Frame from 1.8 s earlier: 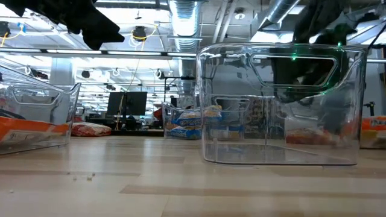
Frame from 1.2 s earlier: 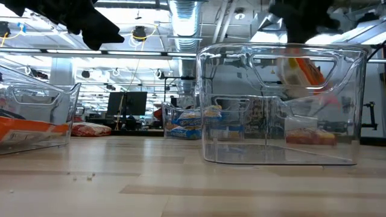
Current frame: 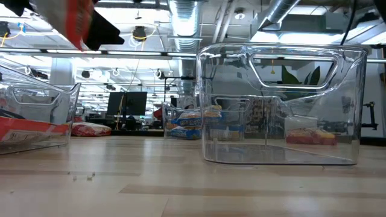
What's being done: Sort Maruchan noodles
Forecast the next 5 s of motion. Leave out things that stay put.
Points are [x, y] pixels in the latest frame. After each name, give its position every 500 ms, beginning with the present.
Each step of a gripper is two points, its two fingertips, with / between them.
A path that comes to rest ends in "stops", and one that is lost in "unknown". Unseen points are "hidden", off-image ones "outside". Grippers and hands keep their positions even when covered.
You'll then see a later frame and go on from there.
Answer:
orange ramen packet: [63, 12] [15, 24] [13, 75] [5, 112] stops
robot's right gripper: outside outside outside outside/[86, 26] [262, 41]/[263, 47] outside outside outside outside outside outside

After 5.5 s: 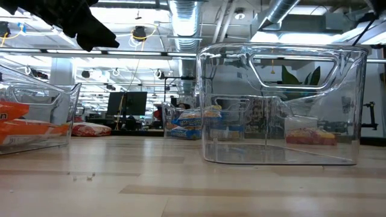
orange ramen packet: hidden hidden hidden hidden hidden hidden [339, 37] [248, 29] [185, 37] [126, 15] [42, 18]
robot's right gripper: outside outside outside outside outside outside [340, 18]/[340, 18] [248, 12]/[248, 12] [192, 21]/[192, 21] outside outside

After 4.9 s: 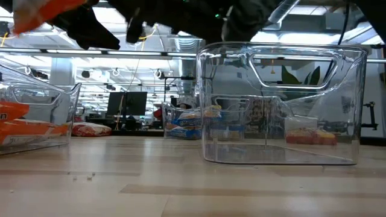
orange ramen packet: [45, 7] [27, 61] [16, 95] stops
red ramen packet: [89, 130] [89, 130] [89, 130] [89, 130] [89, 130] [89, 130] [89, 130] [89, 130] [89, 130] [91, 129] [99, 130]
robot's left gripper: [120, 46]/[119, 42] [120, 46]/[119, 42] [120, 46]/[119, 42] [118, 49]/[117, 46] [120, 48]/[119, 45] [115, 63]/[119, 64] [97, 106]/[103, 108] [87, 116]/[94, 120] [88, 123]/[94, 127] [86, 129]/[88, 130] [107, 109]/[107, 109]
robot's right gripper: outside [54, 6]/[56, 10] outside/[56, 12] [143, 60]/[150, 68] [208, 19]/[213, 33] [217, 31]/[222, 45] [217, 33]/[222, 47] [217, 34]/[222, 47] [217, 36]/[222, 50] stops

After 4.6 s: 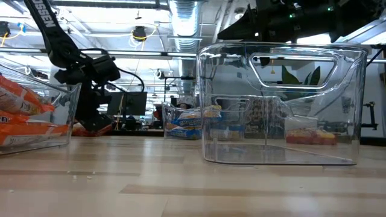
red ramen packet: [91, 129] [101, 130] [103, 130] [104, 130] [109, 130] [113, 128] [111, 130] [109, 132] [109, 133] [109, 133] [115, 132]
robot's left gripper: [87, 129]/[88, 130] [112, 99]/[112, 99] [111, 87]/[111, 87] [109, 120]/[114, 122] [105, 135]/[111, 139] [116, 127]/[116, 127] [122, 80]/[122, 80] [139, 39]/[139, 39] [134, 84]/[135, 84] [125, 115]/[128, 114] [123, 132]/[125, 132]

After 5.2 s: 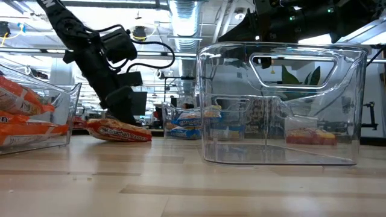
red ramen packet: [118, 131] [116, 127] [121, 130] [124, 131] [139, 132] [153, 132] [143, 117] [127, 108] [118, 129] [115, 132] [133, 134]
clear bin with blue ramen packets: [203, 121] [203, 121] [203, 121] [203, 121] [207, 121] [212, 121] stops
robot's left gripper: [124, 132]/[125, 133] [131, 113]/[131, 113] [134, 81]/[134, 81] [135, 101]/[135, 101] [127, 114]/[130, 115] [144, 141]/[148, 142] [125, 127]/[125, 127] [143, 54]/[143, 54] [163, 21]/[163, 21] [147, 96]/[147, 95] [129, 141]/[126, 139]

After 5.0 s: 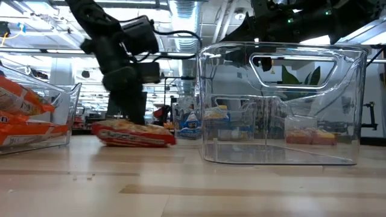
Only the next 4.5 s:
red ramen packet: [133, 134] [125, 131] [137, 72] [162, 133] [162, 133] [162, 133] [161, 133] [161, 122] [180, 84] [238, 70]
robot's left gripper: [129, 141]/[126, 139] [128, 132]/[128, 132] [143, 55]/[143, 55] [176, 35]/[176, 35] [149, 62]/[149, 62] [125, 12]/[125, 12] outside outside outside outside
robot's right gripper: [218, 45]/[224, 58] [218, 47]/[224, 60] [218, 46]/[224, 59] [218, 46]/[224, 59] [205, 41]/[213, 56] [162, 83]/[174, 92] [149, 126]/[164, 129] [162, 140]/[164, 140] [169, 56]/[169, 56] [236, 75]/[236, 75]

